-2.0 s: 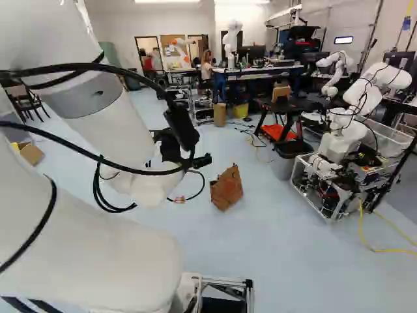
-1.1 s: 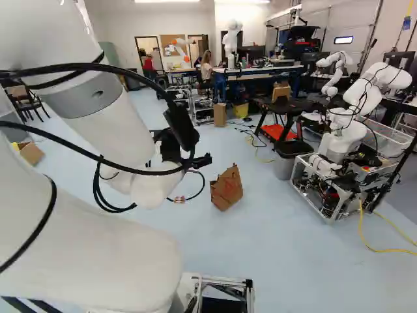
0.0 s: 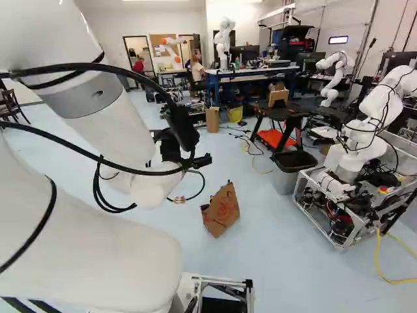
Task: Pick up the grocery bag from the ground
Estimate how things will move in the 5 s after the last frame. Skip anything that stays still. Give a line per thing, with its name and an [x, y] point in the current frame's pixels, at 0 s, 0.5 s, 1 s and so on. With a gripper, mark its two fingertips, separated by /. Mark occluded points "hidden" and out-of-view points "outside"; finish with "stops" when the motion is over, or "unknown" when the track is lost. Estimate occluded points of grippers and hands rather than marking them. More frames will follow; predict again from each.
brown paper grocery bag: [221, 211] [218, 225] [216, 231] stops
robot's right gripper: [181, 156]/[210, 156] [181, 156]/[210, 156] [183, 152]/[211, 152] [186, 153]/[212, 153] [188, 165]/[213, 165] [191, 174]/[214, 175] [192, 181]/[214, 183] [192, 188]/[214, 192] [193, 194]/[213, 200] [195, 196]/[211, 208] [196, 200]/[211, 213]

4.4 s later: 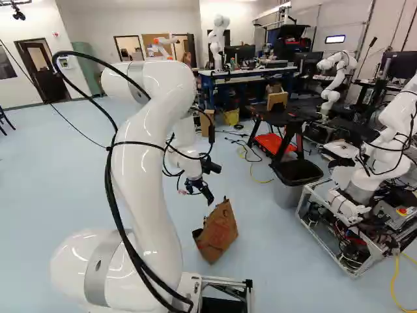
robot's right gripper: [195, 195]/[212, 206] [196, 198]/[211, 212] [197, 203]/[211, 216] [198, 207]/[212, 219] [198, 210]/[212, 223] [199, 214]/[212, 227] [199, 218]/[213, 230] [200, 221]/[213, 234] [204, 227]/[209, 232] [206, 228]/[207, 229] [205, 226]/[206, 226]

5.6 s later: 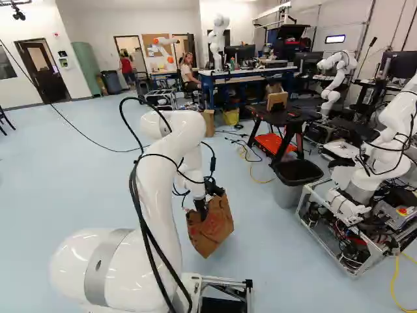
brown paper grocery bag: [210, 224] [209, 220] [208, 217] [208, 214] [207, 212] [207, 209] [206, 206] [205, 203] [204, 201] [203, 198] [203, 197]
robot's right gripper: [205, 222]/[206, 222] [204, 218]/[205, 219] [204, 215]/[205, 215] [203, 212]/[204, 212] [202, 209]/[203, 210] [202, 206]/[202, 207] [201, 204]/[201, 204] [200, 201]/[200, 201] [198, 198]/[199, 199] [197, 196]/[198, 197] [197, 194]/[198, 195]

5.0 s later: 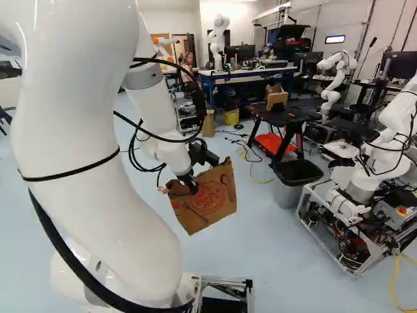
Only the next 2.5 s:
brown paper grocery bag: [203, 197] [205, 193] [207, 185] [208, 176] [210, 177] [210, 171]
robot's right gripper: [197, 194]/[198, 195] [198, 191]/[199, 191] [200, 183]/[201, 184] [200, 173]/[201, 173] [199, 163]/[200, 164] [197, 158]/[198, 158]

